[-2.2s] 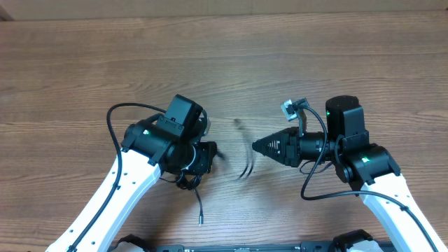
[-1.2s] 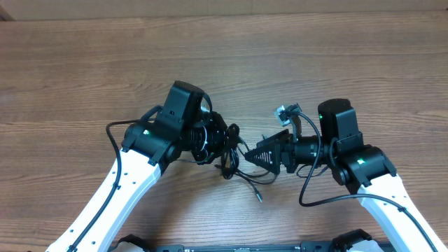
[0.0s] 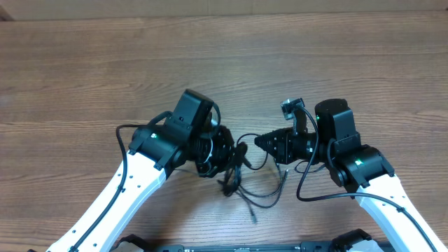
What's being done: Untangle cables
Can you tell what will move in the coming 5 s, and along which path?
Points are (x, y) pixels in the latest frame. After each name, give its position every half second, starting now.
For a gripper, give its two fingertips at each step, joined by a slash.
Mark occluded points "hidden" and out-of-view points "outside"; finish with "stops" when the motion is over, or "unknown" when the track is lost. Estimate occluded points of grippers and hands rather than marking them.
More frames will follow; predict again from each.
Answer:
tangled black cable bundle: (246, 175) (206, 190) (212, 182) (230, 170) (247, 165) (255, 170) (251, 173) (245, 176) (251, 171) (263, 174) (268, 182)
robot's left gripper: (241, 160)/(242, 160) (208, 175)/(208, 175) (204, 169)/(204, 168) (233, 141)/(234, 141) (240, 139)/(240, 139) (251, 147)/(251, 146) (254, 161)/(254, 161) (239, 173)/(240, 173) (255, 160)/(255, 160) (271, 169)/(271, 169) (279, 191)/(279, 191)
robot's right gripper: (257, 140)/(257, 140) (256, 140)/(256, 140) (253, 141)/(260, 140) (249, 147)/(261, 142) (250, 148)/(262, 143) (257, 144)/(267, 141) (261, 139)/(271, 138) (261, 135)/(270, 136) stops

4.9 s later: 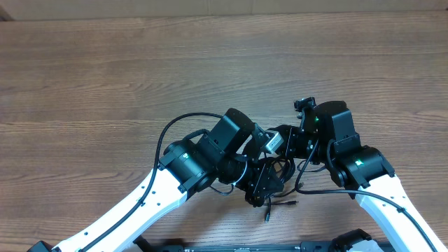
tangled black cable bundle: (273, 181) (255, 185) (264, 181) (275, 182) (275, 181) (271, 179) (269, 177) (276, 170) (271, 170) (275, 174) (287, 181)
robot's left gripper: (281, 188)/(281, 188) (256, 194)/(257, 194) (259, 189)/(259, 189) (285, 183)/(285, 184) (279, 185)/(279, 185) (270, 182)/(270, 182) (268, 177)/(268, 177) (278, 173)/(278, 174) (273, 168)/(273, 168) (282, 174)/(282, 174) (293, 188)/(293, 188)
robot's right gripper: (264, 136)/(273, 137) (264, 136)/(273, 137) (268, 136)/(278, 139) (273, 135)/(283, 138) (278, 138)/(288, 141) (289, 141)/(299, 146) (298, 143)/(308, 149) (297, 139)/(299, 140) (295, 138)/(295, 138) (285, 135)/(285, 135) (290, 139)/(290, 139)

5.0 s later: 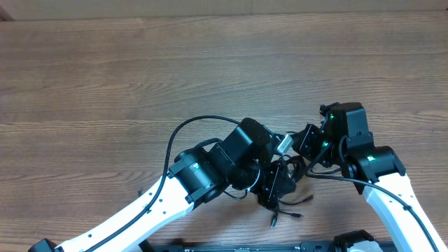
tangled black cable bundle: (288, 182) (294, 184) (295, 181) (295, 177) (282, 177) (272, 178) (269, 180) (265, 181) (264, 165) (264, 144) (246, 152)
robot's left gripper: (294, 188)/(294, 188) (305, 188)/(305, 188) (304, 185)/(304, 185) (298, 179)/(298, 179) (280, 178)/(280, 178) (276, 176)/(276, 176) (273, 178)/(273, 178) (271, 182)/(271, 182) (269, 167)/(270, 167) (266, 148)/(266, 148) (246, 156)/(247, 156)
robot's right gripper: (291, 140)/(291, 140) (308, 147)/(308, 147) (298, 136)/(317, 148) (299, 139)/(326, 154) (292, 133)/(319, 149) (269, 127)/(291, 137) (259, 131)/(276, 137) (268, 134)/(292, 144) (274, 132)/(300, 144) (278, 133)/(304, 145) (282, 134)/(309, 147)

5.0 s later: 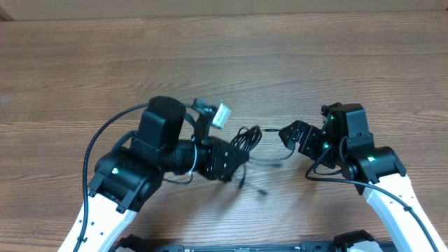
tangled black cable bundle: (246, 152) (230, 160) (228, 148) (242, 141) (246, 142) (250, 142) (255, 143) (255, 145) (251, 145) (247, 146) (253, 150)
robot's left gripper: (246, 156)/(247, 156) (228, 171)/(229, 171) (230, 152)/(230, 152) (236, 157)/(236, 157) (238, 154)/(238, 154) (239, 155)/(239, 155) (253, 161)/(253, 161) (251, 154)/(251, 155) (247, 151)/(247, 151) (242, 145)/(243, 146) (236, 130)/(244, 137)
robot's right gripper: (282, 134)/(309, 147) (275, 131)/(300, 142) (257, 129)/(271, 138) (256, 134)/(261, 140) (251, 137)/(254, 141) (252, 136)/(253, 139) (252, 137)/(253, 139) (253, 135)/(253, 136) (255, 138)/(255, 138) (257, 138)/(257, 138) (260, 139)/(260, 139)

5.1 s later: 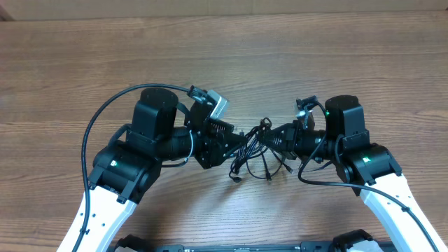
tangled black cable bundle: (254, 150) (254, 150) (255, 150) (255, 149) (254, 148) (252, 147) (251, 145) (249, 145) (247, 145) (249, 146) (244, 144)
robot's left gripper: (234, 129)/(245, 140) (234, 139)/(240, 142) (248, 140)/(257, 146) (241, 137)/(253, 145) (242, 136)/(254, 143) (252, 141)/(262, 148) (257, 145)/(258, 146) (257, 147)/(257, 147) (253, 141)/(253, 142) (247, 137)/(247, 137) (221, 132)/(221, 132)
robot's right gripper: (260, 139)/(260, 139) (260, 138)/(261, 139) (261, 137)/(262, 137) (260, 136)/(260, 136) (259, 136)/(260, 136) (258, 137)/(258, 137) (258, 136)/(258, 137) (260, 138)/(260, 138) (262, 137)/(262, 137) (268, 140)/(268, 140) (277, 141)/(278, 141)

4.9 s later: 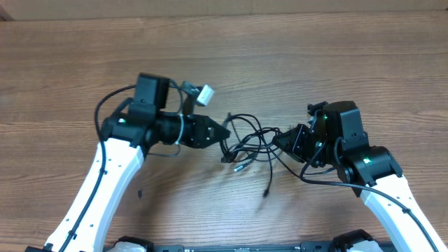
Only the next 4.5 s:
tangled black cable bundle: (249, 144) (224, 141) (214, 139) (193, 145) (174, 153) (181, 150) (196, 144) (210, 139) (209, 131) (198, 122)
robot's left gripper: (228, 133)/(228, 133) (185, 131)/(185, 131) (167, 133)/(167, 133) (146, 138)/(147, 138) (128, 148)/(128, 148) (165, 132)/(165, 132) (189, 125)/(189, 126) (211, 132)/(211, 132) (203, 110)/(203, 110) (213, 98)/(214, 98)
robot's right gripper: (276, 141)/(276, 141) (280, 140)/(281, 141) (280, 141)/(281, 141) (280, 141)/(280, 141) (282, 140)/(282, 140) (264, 132)/(288, 143) (252, 137)/(271, 140) (242, 142)/(261, 141) (242, 141)/(262, 140) (243, 139)/(264, 139)

